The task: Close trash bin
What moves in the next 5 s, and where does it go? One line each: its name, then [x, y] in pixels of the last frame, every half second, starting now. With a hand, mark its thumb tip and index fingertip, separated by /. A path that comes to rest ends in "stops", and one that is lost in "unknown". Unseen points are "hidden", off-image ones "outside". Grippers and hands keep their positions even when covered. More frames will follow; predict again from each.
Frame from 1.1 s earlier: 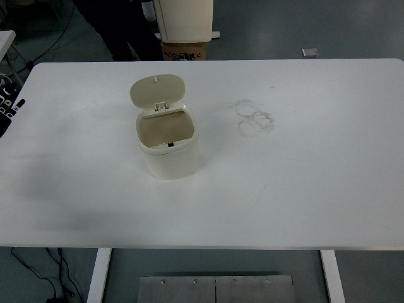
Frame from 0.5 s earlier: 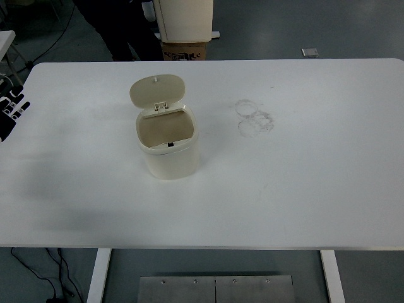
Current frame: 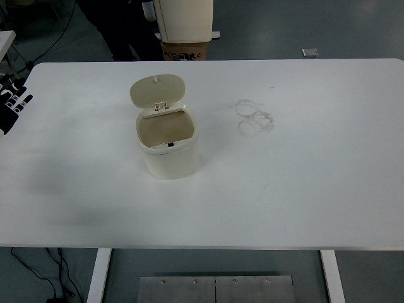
cream trash bin lid: [158, 92] [158, 92] [158, 92] [158, 92] [158, 92] [158, 92] [158, 92] [159, 96] [161, 106] [165, 120] [166, 124]
black and white robot hand: [32, 96]/[26, 88] [32, 65]/[21, 61] [34, 69]/[32, 63] [63, 36]/[54, 34] [107, 42]/[100, 33] [140, 67]/[135, 52] [160, 90]/[156, 69] [165, 106]/[161, 83] [170, 130]/[167, 106] [170, 152]/[167, 126] [166, 159]/[165, 134]

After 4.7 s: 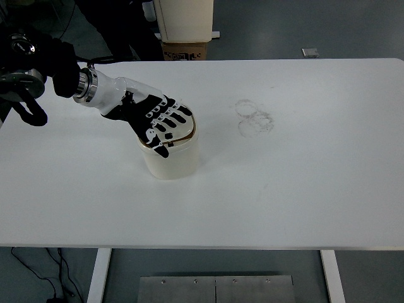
black and white robot hand: [167, 157]/[165, 131] [166, 160]/[164, 135] [163, 158]/[160, 133] [149, 124]/[142, 103] [113, 63]/[106, 52] [60, 44]/[54, 46] [22, 53]/[19, 49] outside outside [21, 91]/[18, 84] [21, 91]/[19, 85]

